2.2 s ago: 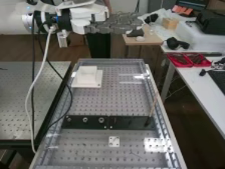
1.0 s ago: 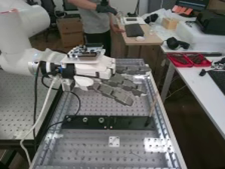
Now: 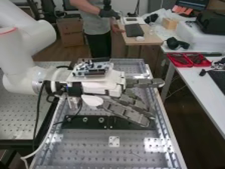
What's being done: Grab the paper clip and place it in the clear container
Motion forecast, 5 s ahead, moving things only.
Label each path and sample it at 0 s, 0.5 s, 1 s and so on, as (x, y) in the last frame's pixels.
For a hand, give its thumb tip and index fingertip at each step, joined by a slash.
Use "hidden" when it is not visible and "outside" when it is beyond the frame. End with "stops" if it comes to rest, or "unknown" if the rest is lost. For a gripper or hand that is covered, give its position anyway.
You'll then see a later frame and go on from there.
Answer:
five-fingered robot hand: (148, 125)/(155, 117) (148, 130)/(155, 124) (148, 139)/(153, 131) (151, 140)/(153, 131) (151, 143)/(151, 134) (149, 152)/(149, 142) (146, 157)/(146, 147) (144, 160)/(144, 149) (142, 159)/(142, 148) (140, 156)/(139, 146) (139, 156)/(138, 146)
human hand (black glove) on the left: (116, 16)/(120, 18) (116, 18)/(120, 20) (116, 19)/(120, 22) (117, 20)/(120, 23) (117, 22)/(120, 25) (116, 26)/(119, 29) (116, 29)/(120, 32) (114, 31)/(118, 33) (114, 31)/(118, 34) stops

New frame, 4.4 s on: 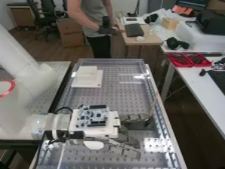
five-fingered robot hand: (140, 156)/(140, 146) (139, 156)/(139, 146) (139, 156)/(138, 146) (139, 155)/(138, 146) (140, 153)/(139, 144) (140, 152)/(138, 143) (139, 154)/(137, 145) stops

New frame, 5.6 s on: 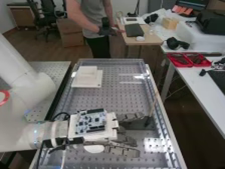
five-fingered robot hand: (140, 154)/(136, 144) (142, 128)/(138, 120) (141, 74)/(137, 68) (140, 48)/(132, 43) (143, 54)/(136, 49) (146, 63)/(141, 59) (146, 65)/(143, 61) (144, 61)/(143, 56) (142, 57)/(142, 51) (129, 55)/(134, 50) (122, 54)/(130, 48)
human hand (black glove) on the left: (113, 32)/(117, 35) (114, 19)/(118, 21) (113, 8)/(117, 9) (114, 9)/(118, 9) (116, 13)/(120, 14) (118, 17)/(121, 18) (117, 16)/(121, 17) (114, 10)/(118, 12) (111, 5)/(115, 6) outside outside
human hand (bare) on the right: (120, 29)/(125, 31) (120, 29)/(125, 31) (120, 29)/(125, 31) (120, 29)/(125, 31) (120, 29)/(125, 31) (120, 29)/(125, 31) (121, 29)/(126, 31) (124, 30)/(130, 30) (127, 31)/(134, 30) stops

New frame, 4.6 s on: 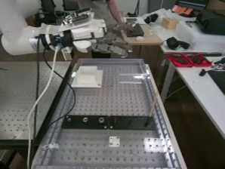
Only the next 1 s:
five-fingered robot hand: (127, 55)/(132, 50) (121, 54)/(129, 48) (117, 56)/(130, 44)
human hand (bare) on the right: (127, 30)/(135, 30) (127, 31)/(134, 30) (122, 27)/(128, 28)

